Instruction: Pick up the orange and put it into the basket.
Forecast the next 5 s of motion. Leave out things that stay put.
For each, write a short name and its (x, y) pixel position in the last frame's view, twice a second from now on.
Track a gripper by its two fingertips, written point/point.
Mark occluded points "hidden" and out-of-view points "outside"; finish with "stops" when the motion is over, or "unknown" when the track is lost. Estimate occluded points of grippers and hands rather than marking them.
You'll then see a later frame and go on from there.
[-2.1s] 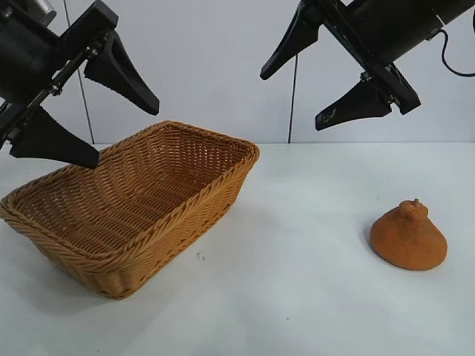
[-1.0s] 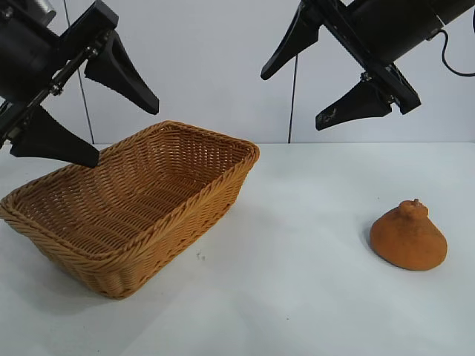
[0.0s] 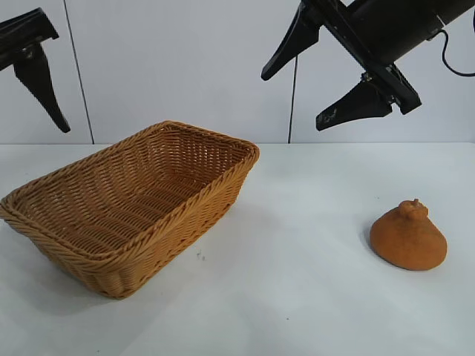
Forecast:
brown wicker basket: (129, 208) (129, 208) (129, 208) (129, 208) (133, 206) (157, 191) (185, 176) (198, 191) (196, 217) (196, 222) (196, 222)
left gripper: (68, 131)/(0, 174) (80, 190)/(0, 238) (80, 205)/(3, 257) (78, 223)/(13, 272) (71, 239)/(40, 267) (66, 208)/(54, 221) (87, 183)/(68, 186) (97, 186)/(77, 188) (102, 211)/(82, 211) (116, 201)/(74, 207) (111, 138)/(49, 155)

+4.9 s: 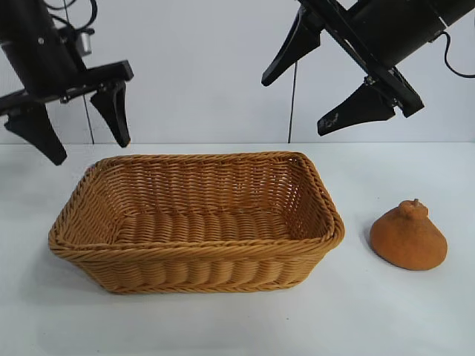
orange with knobby top: (408, 237) (408, 237) (408, 237) (408, 237) (408, 237) (408, 237) (408, 237) (408, 238) (408, 236) (421, 197) (424, 96)
left gripper: (125, 146)/(59, 164) (39, 96)/(0, 111) (1, 79)/(0, 95) outside outside outside outside outside outside outside outside
right gripper: (263, 84)/(319, 132) (263, 84)/(319, 132) (263, 84)/(319, 132) (263, 85)/(319, 134) (265, 88)/(321, 136) (319, 101)/(385, 126) (390, 118)/(461, 134) (395, 181)/(463, 195) (393, 233)/(449, 243) (418, 197)/(446, 185) (422, 98)/(450, 84)

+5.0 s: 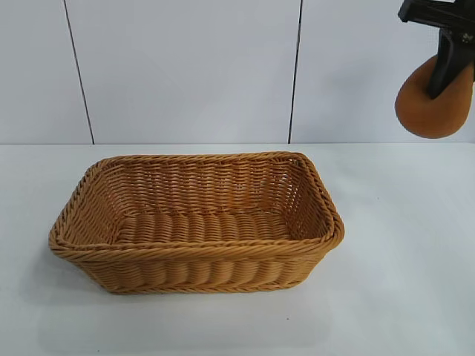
orange with knobby top: (434, 96) (312, 93) (217, 144) (201, 202) (208, 220) stops
right gripper: (432, 98)/(460, 85) (311, 95)/(338, 81) (216, 148)/(241, 135) (179, 195)/(225, 191) (180, 143)/(256, 139) (226, 98)/(301, 91) (373, 79)/(449, 81) (399, 113)/(474, 115) (474, 184)/(474, 187) outside outside

